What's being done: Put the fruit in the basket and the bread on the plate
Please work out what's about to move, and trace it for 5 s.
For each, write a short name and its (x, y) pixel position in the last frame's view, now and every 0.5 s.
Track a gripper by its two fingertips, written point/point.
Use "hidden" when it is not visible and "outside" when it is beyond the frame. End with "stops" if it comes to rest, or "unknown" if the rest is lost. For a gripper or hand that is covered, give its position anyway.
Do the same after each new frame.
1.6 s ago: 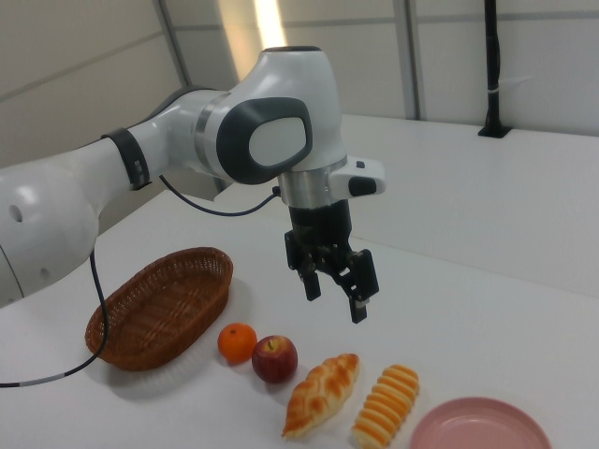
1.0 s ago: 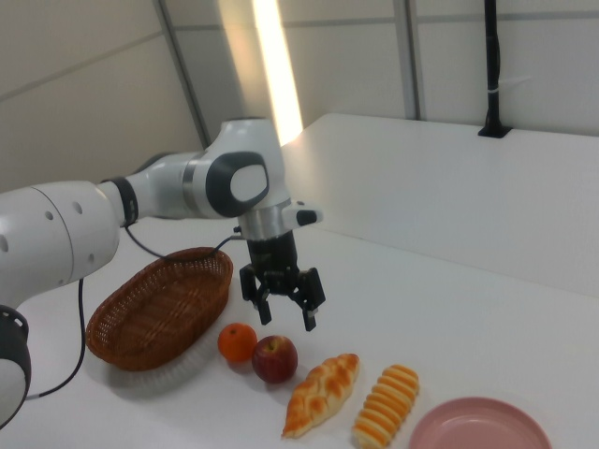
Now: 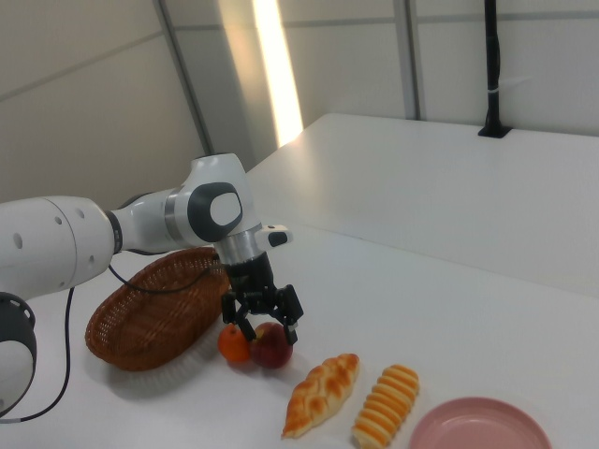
red apple: (271, 345) (273, 343) (274, 341) (256, 326) (224, 302) (192, 278) (185, 287) (192, 308) (193, 308) (194, 307) (190, 311)
braided bread: (321, 395) (321, 395) (321, 395) (321, 395) (321, 395) (321, 395) (321, 395) (321, 395) (321, 395) (321, 395) (341, 371)
gripper: (292, 343)/(254, 344) (293, 341)/(255, 342) (296, 321)/(258, 323) (294, 332)/(257, 334) (299, 337)/(264, 340) (247, 264)/(212, 266) (197, 305)/(166, 311) (220, 275)/(187, 277) (300, 321)/(261, 318) (335, 393)/(299, 393) (342, 370)/(328, 369)

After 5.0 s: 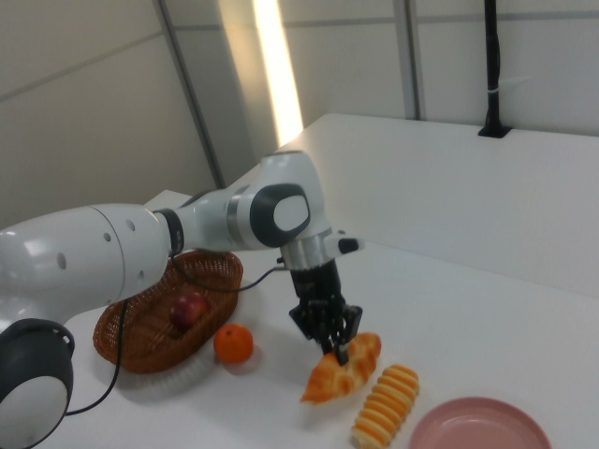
orange: (233, 344) (233, 344) (233, 344) (233, 344) (233, 344) (233, 344) (234, 344) (241, 345) (213, 305) (191, 274) hidden
braided bread: (343, 369) (408, 408) (458, 439) (454, 438) stops
gripper: (344, 364)/(332, 363) (416, 379)/(411, 377) (455, 440)/(434, 431) (379, 328)/(336, 313) (267, 319)/(226, 309) (251, 339)/(212, 327) (251, 347)/(213, 336) (256, 353)/(224, 345) (245, 303)/(212, 297) (204, 268)/(169, 267) (260, 274)/(225, 268)

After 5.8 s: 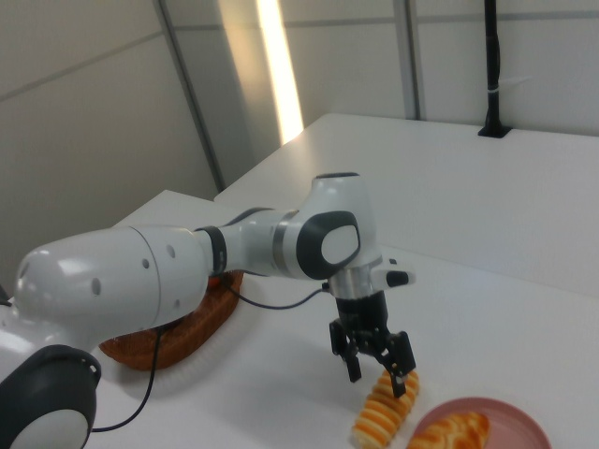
ridged bread roll: (386, 407) (425, 417) (464, 426) (503, 436) (514, 437) (525, 438) stops
gripper: (400, 395)/(359, 381) (405, 408)/(376, 400) (408, 377)/(400, 375) outside/(481, 444) (500, 429)/(465, 408) (427, 337)/(380, 311) (359, 306)/(315, 285) (342, 288)/(298, 270) stops

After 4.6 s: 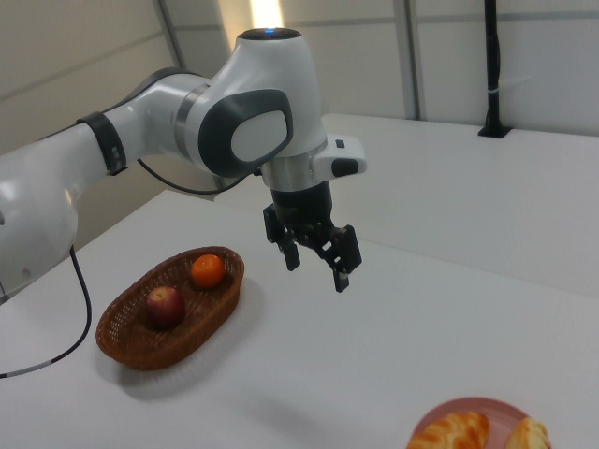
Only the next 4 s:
gripper: (342, 287)/(297, 269) (343, 288)/(298, 269) (344, 289)/(299, 270) (345, 289)/(300, 270) (347, 291)/(303, 271) (349, 292)/(304, 272) stops

